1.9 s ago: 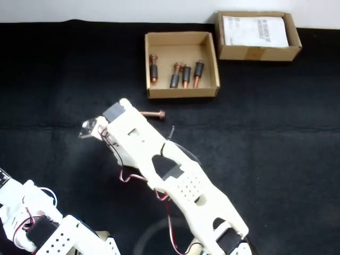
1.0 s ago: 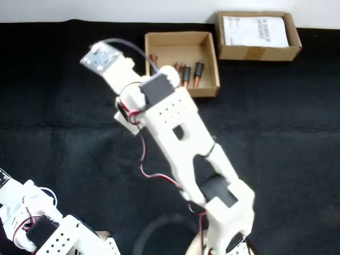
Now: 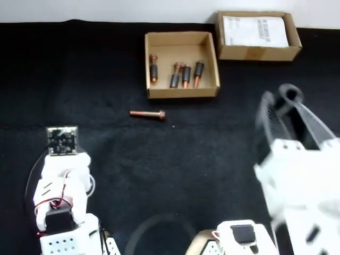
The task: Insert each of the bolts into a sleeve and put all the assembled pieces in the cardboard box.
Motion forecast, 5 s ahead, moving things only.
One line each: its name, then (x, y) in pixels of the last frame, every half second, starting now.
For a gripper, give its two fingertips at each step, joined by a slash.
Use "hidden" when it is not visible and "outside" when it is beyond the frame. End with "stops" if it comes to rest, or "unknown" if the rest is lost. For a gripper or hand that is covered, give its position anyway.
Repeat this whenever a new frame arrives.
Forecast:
black sleeve: (287, 99) (307, 144) (313, 179) (287, 167) (283, 155) (289, 148) (296, 142) (276, 134) (254, 125) (234, 124) (225, 124)
left gripper: (71, 167)/(75, 167) (92, 135)/(100, 136) (116, 109)/(127, 113) (139, 105)/(146, 117) (146, 105)/(150, 119) (148, 107)/(150, 118) (149, 110)/(150, 116) (153, 90)/(156, 94) (169, 71)/(175, 74) (190, 50)/(196, 53) (180, 37)/(190, 39)
right gripper: (267, 95)/(293, 101) (290, 135)/(315, 143) (299, 168)/(322, 179) (277, 159)/(294, 167) (274, 149)/(290, 156) (281, 142)/(297, 149) (288, 135)/(304, 142) (267, 129)/(282, 135) (244, 120)/(259, 126) (224, 120)/(239, 125) (216, 120)/(230, 125)

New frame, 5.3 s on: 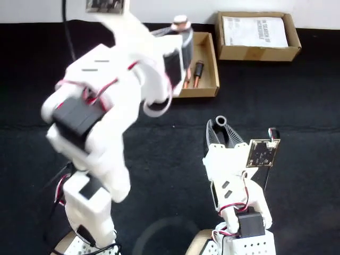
copper bolt: (180, 29) (151, 49) (154, 73) (188, 76) (207, 84) (215, 89) (217, 93) (220, 97) (217, 102) (214, 108) (210, 114)
black sleeve: (220, 124) (220, 124) (215, 125) (212, 127) hidden hidden hidden hidden hidden hidden (209, 126)
left gripper: (175, 29)/(187, 31) (143, 47)/(158, 54) (147, 72)/(159, 78) (183, 73)/(194, 79) (202, 80)/(213, 87) (210, 85)/(220, 92) (212, 89)/(223, 96) (215, 92)/(225, 99) (212, 98)/(222, 105) (209, 103)/(219, 111) (206, 109)/(215, 116)
right gripper: (210, 121)/(225, 125) (210, 121)/(225, 125) (206, 122)/(220, 125) (202, 124)/(217, 127) (200, 124)/(215, 127) (199, 124)/(214, 126) (200, 124)/(215, 127) stops

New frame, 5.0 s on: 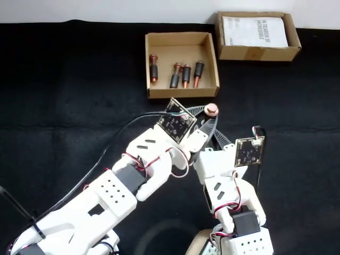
copper bolt: (210, 114) (213, 119) (216, 124) (219, 114) (218, 77) (210, 44) (202, 37) hidden hidden (180, 76) (180, 76)
black sleeve: (209, 126) (212, 127) (215, 127) (217, 118) (216, 81) (209, 47) hidden hidden hidden (180, 81) (180, 81)
assembled bolt and sleeve: (176, 75) (176, 75) (176, 75) (176, 75) (176, 75) (176, 75) (176, 75) (175, 75) (172, 75) (165, 75) (162, 75)
assembled bolt and sleeve: (186, 76) (186, 76) (186, 76) (186, 76) (186, 76) (186, 76) (186, 76) (184, 76) (180, 76) (173, 76) (171, 75)
assembled bolt and sleeve: (198, 73) (198, 73) (198, 73) (198, 73) (198, 73) (198, 73) (198, 73) hidden hidden hidden (192, 78)
left gripper: (206, 109)/(215, 116) (180, 112)/(188, 118) (153, 116)/(161, 121) (75, 109)/(81, 109) (61, 128)/(66, 129) (65, 151)/(69, 151) (70, 169)/(74, 169) stops
right gripper: (199, 125)/(214, 129) (203, 124)/(218, 127) (206, 123)/(222, 126) (208, 113)/(225, 116) (207, 80)/(222, 81) (201, 47)/(216, 47) (191, 51)/(204, 50) (185, 67)/(197, 66) (183, 69)/(196, 68) (181, 62)/(199, 61) (194, 36)/(228, 34)

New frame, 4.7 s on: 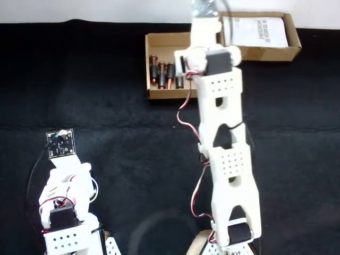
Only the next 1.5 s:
left gripper: (70, 169)/(74, 169) (70, 169)/(74, 169) (73, 181)/(77, 181) (74, 186)/(78, 186)
right gripper: (180, 59)/(200, 58) (204, 20)/(247, 19) (237, 81)/(322, 84) (225, 133)/(294, 135)

